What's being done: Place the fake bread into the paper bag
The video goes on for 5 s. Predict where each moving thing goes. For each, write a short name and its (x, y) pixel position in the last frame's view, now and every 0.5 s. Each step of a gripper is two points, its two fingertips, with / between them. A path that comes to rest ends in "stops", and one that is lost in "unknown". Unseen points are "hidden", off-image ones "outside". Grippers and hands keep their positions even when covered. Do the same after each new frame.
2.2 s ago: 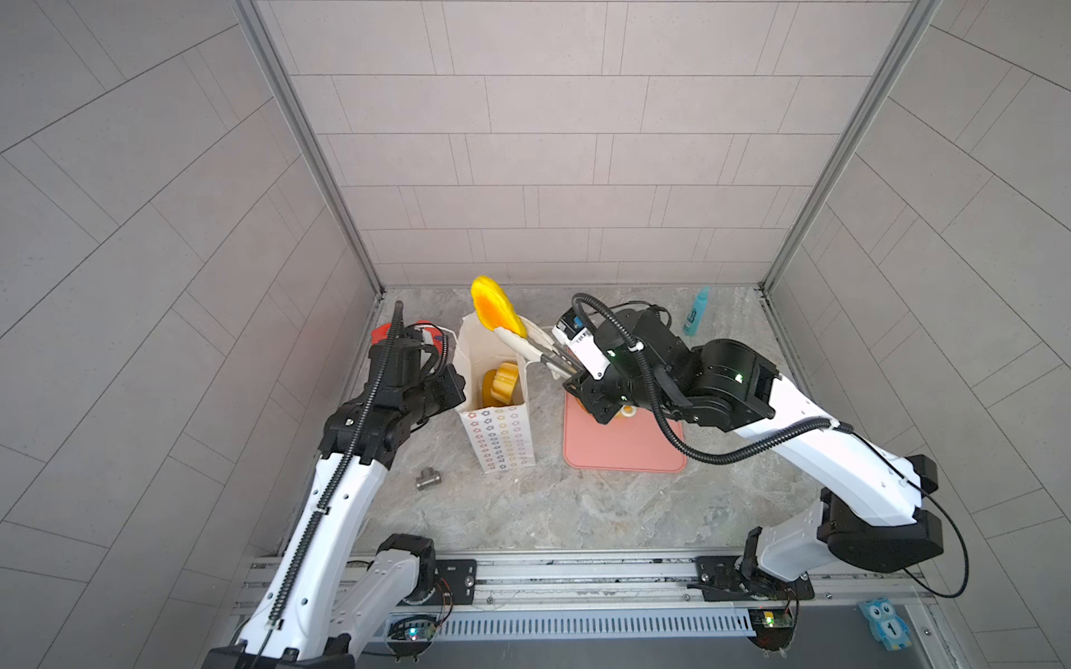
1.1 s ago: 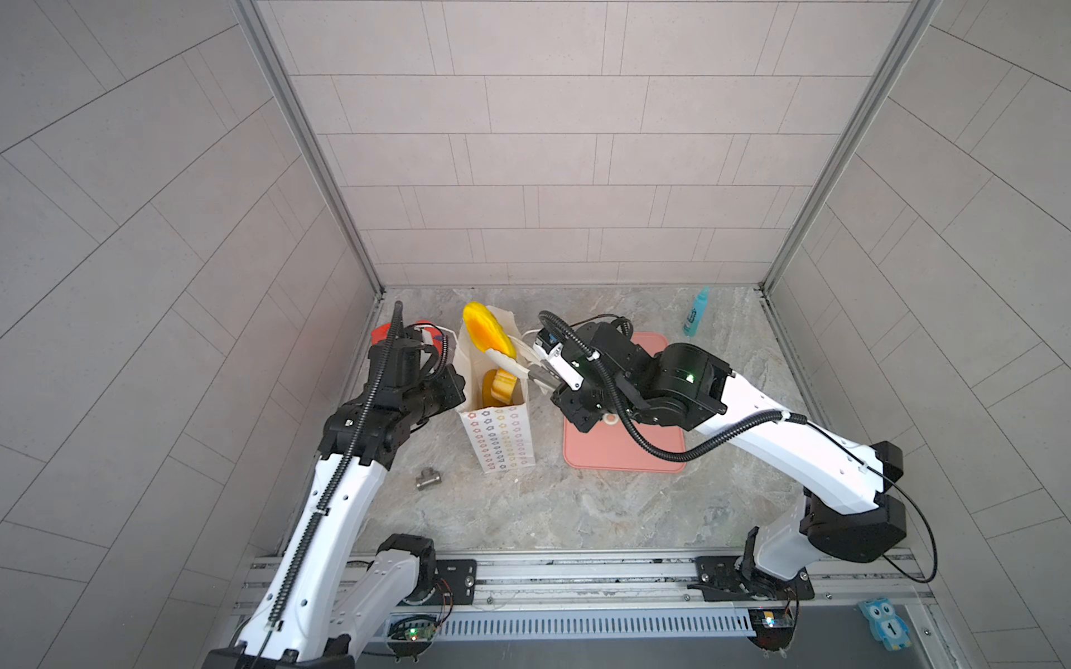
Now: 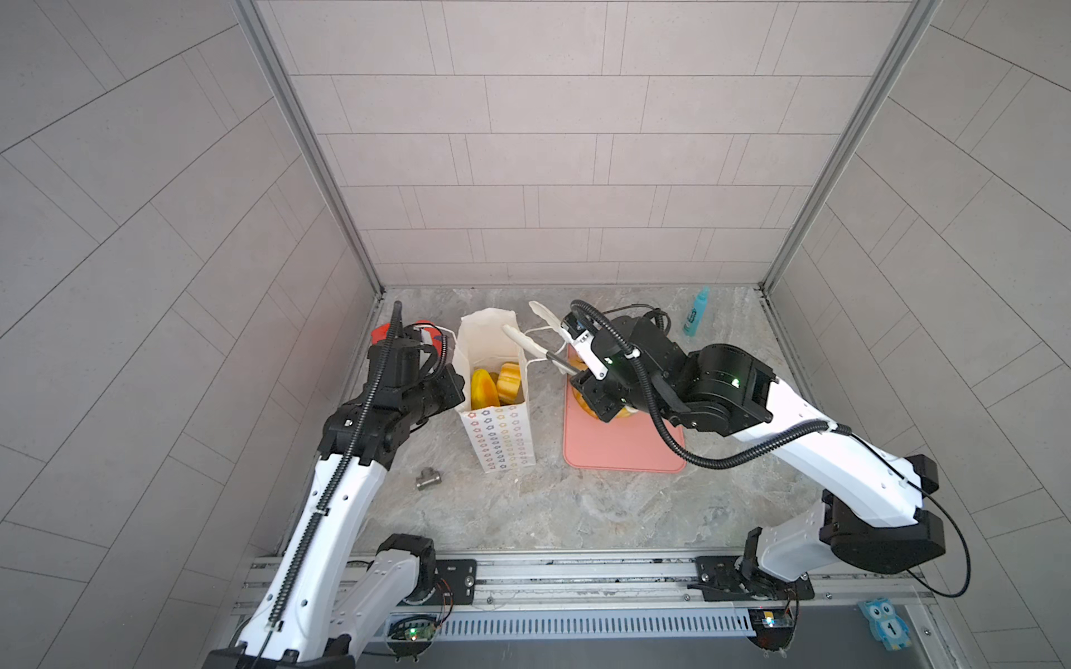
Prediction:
ridged spiral bread: hidden (619, 390) (619, 390) (619, 390) (619, 390) (620, 389) (620, 389) (621, 388) (625, 389) (631, 387) (639, 376)
right gripper: (505, 326)/(532, 303) (548, 306)/(577, 285) (596, 298)/(629, 284) (598, 335)/(631, 323) (602, 361)/(635, 352) (604, 376)/(636, 367) (604, 383)/(635, 373) (604, 390)/(634, 380) (612, 388)/(637, 380) (622, 386)/(643, 378) (631, 375)/(651, 369)

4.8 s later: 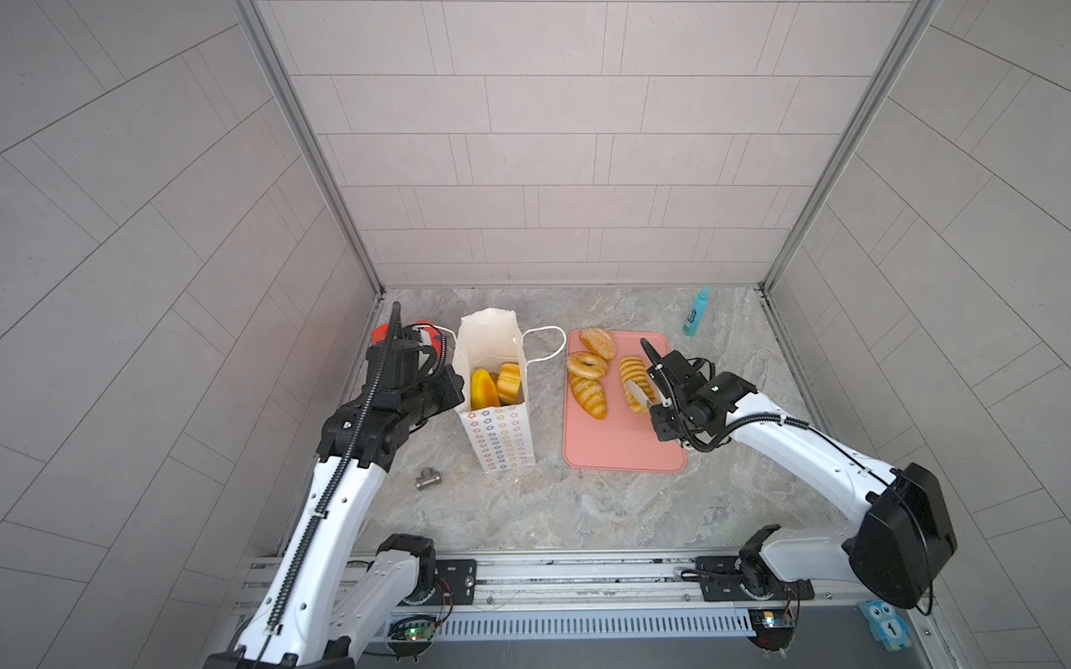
ridged spiral bread: (636, 385) (643, 366) (644, 349) (646, 335) (649, 319) (651, 305) (651, 295) (645, 285) (630, 280) (614, 275) (584, 278)
right gripper: (627, 383)/(648, 376) (634, 366)/(654, 360) (636, 349)/(656, 342) (637, 335)/(659, 329) (641, 320)/(663, 312) (643, 303)/(666, 296) (643, 293)/(664, 287) (638, 283)/(658, 277) (625, 280)/(645, 273) (610, 273)/(630, 268) (581, 276)/(601, 271)

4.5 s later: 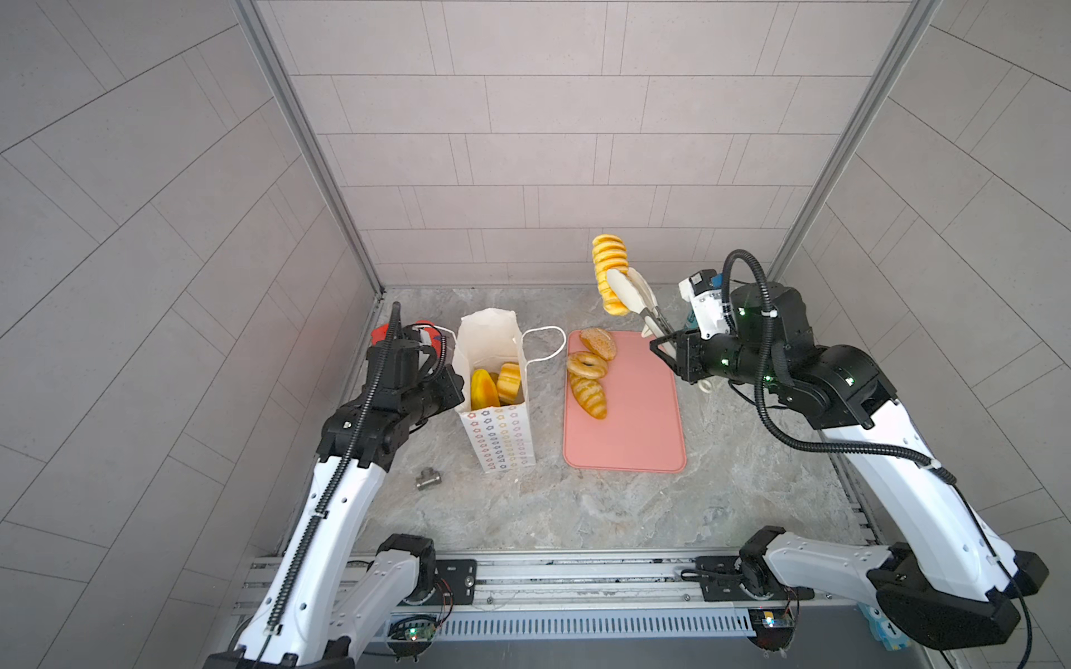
ridged spiral bread: (613, 274) (582, 278) (552, 283) (525, 296) (502, 309) (495, 323) (489, 336) (494, 338) (502, 386) stops
right gripper: (609, 273)/(629, 268) (579, 276)/(599, 271) (549, 279)/(569, 274) (524, 294)/(542, 286) (499, 309)/(519, 299) (491, 323)/(510, 312) (484, 336)/(502, 324) (487, 338)/(507, 324) (480, 340)/(517, 319) (485, 336)/(519, 314) (510, 304)/(546, 284)

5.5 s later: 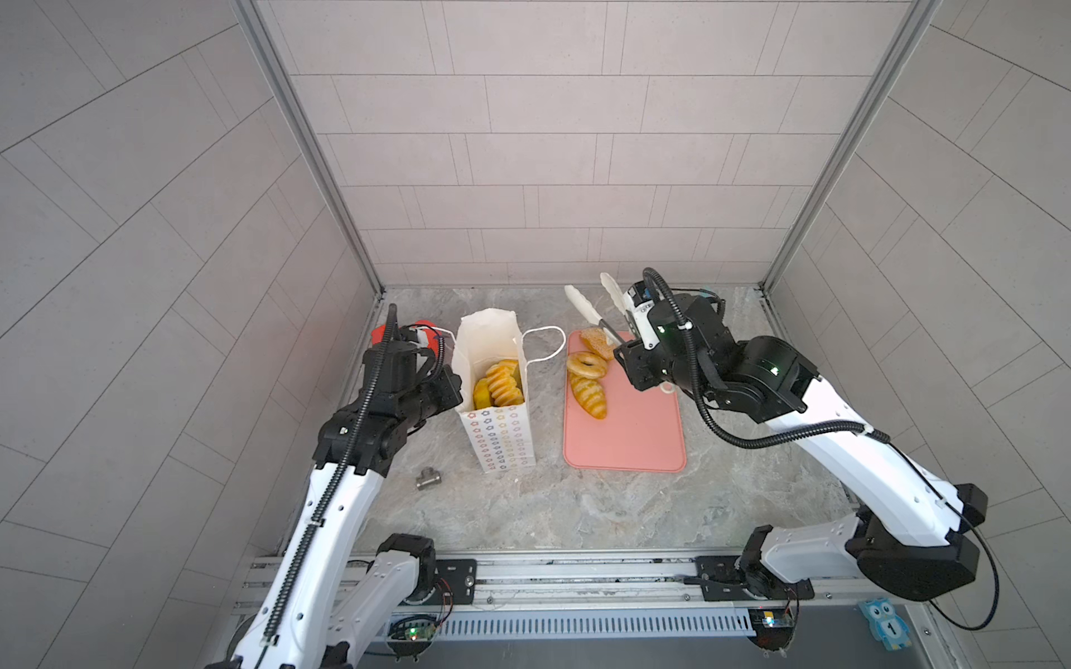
sesame bread roll: (597, 343) (597, 343) (597, 343) (597, 343) (597, 343) (597, 342) (597, 341) (596, 341) (596, 341) (603, 333) (612, 326)
right gripper: (566, 286)/(602, 274) (597, 298)/(629, 286) (596, 316)/(623, 306) (592, 329)/(613, 318) (587, 331)/(607, 319) (585, 337)/(606, 321) (584, 340)/(604, 323) (587, 339)/(604, 325) (587, 338)/(604, 326) (595, 329)/(612, 317) (604, 321)/(625, 309)

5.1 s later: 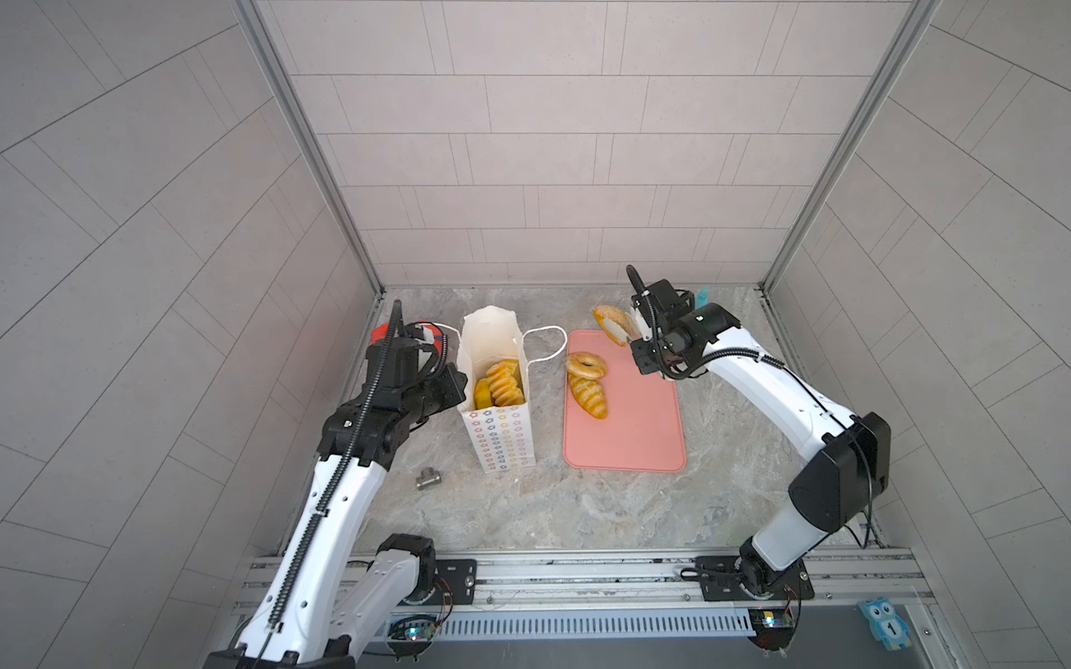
sesame bread roll: (614, 324) (626, 318) (631, 316) (635, 300) (633, 282) (623, 267) (597, 265) (556, 278) (517, 295) (490, 313) (487, 324)
right gripper: (606, 319)/(627, 308) (614, 313)/(638, 306) (621, 311)/(644, 304) (624, 295)/(648, 288) (622, 276)/(647, 269) (611, 260)/(639, 255) (586, 258)/(615, 250) (546, 272)/(574, 261) (506, 292)/(535, 278) (479, 313)/(507, 296) (477, 324)/(504, 308)

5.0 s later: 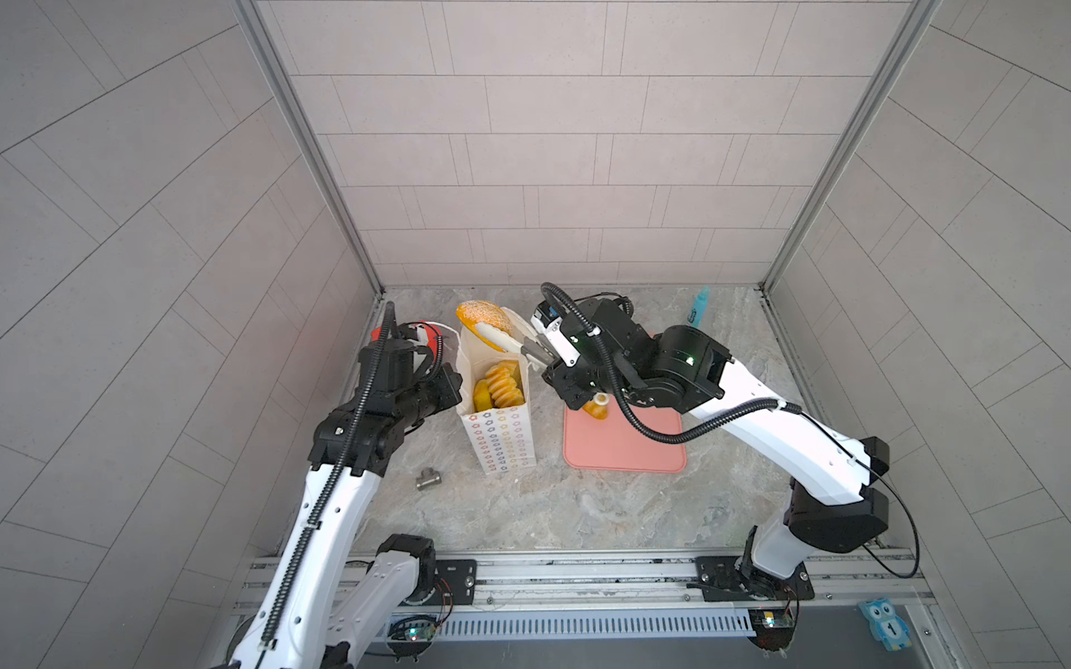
sesame bread roll: (487, 324) (490, 334) (491, 340) (494, 385) hidden hidden hidden hidden hidden hidden hidden
right gripper: (477, 324)/(504, 308) (482, 336)/(507, 319) (481, 336)/(508, 317) (483, 332)/(512, 310) (506, 307)/(540, 285) (568, 283)/(602, 266) (583, 308)/(612, 295) (576, 328)/(600, 314) (568, 348)/(589, 333) (564, 362)/(581, 347) (562, 367)/(578, 353)

